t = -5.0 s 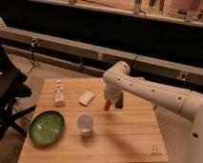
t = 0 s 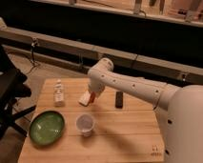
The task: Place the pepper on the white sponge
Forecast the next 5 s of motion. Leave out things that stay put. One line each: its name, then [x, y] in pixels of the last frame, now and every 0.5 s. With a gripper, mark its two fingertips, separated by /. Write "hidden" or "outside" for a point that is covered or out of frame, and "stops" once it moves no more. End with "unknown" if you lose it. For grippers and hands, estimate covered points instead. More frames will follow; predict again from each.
small red pepper: [92, 97] [91, 97] [90, 97] [89, 97] [88, 97] [87, 97] [86, 96] [85, 96] [84, 96] [83, 96] [82, 96]
white robot gripper: [90, 94]/[96, 96] [89, 94]/[95, 96] [88, 94]/[94, 96] [87, 94]/[93, 96] [86, 94]/[92, 96] [85, 94]/[91, 95] [84, 93]/[90, 95] [83, 93]/[89, 95] [82, 93]/[88, 95] [81, 93]/[87, 95] [80, 93]/[86, 95]

